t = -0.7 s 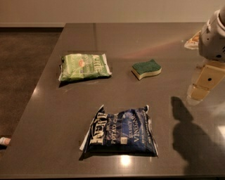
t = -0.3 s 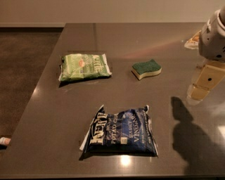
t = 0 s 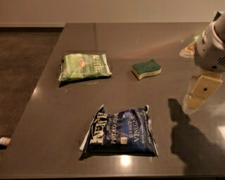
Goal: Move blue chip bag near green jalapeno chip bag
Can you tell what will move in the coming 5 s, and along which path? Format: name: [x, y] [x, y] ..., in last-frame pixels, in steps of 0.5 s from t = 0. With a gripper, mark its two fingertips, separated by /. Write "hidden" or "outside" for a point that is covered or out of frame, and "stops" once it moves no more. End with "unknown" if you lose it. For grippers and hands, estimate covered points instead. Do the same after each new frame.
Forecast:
blue chip bag: [120, 131] [120, 131] [118, 131] [115, 130] [112, 129] [103, 113] [93, 97] [88, 82] [92, 71] [93, 74] [98, 82]
robot gripper: [181, 54]/[187, 112] [163, 77]/[171, 137] [150, 95]/[156, 144] [138, 112]/[143, 143] [126, 129]/[129, 141] [117, 111]/[119, 122] [108, 94]/[109, 103] [103, 79]/[104, 87] [106, 71]/[106, 77] [105, 69]/[105, 81] [104, 60]/[105, 91]

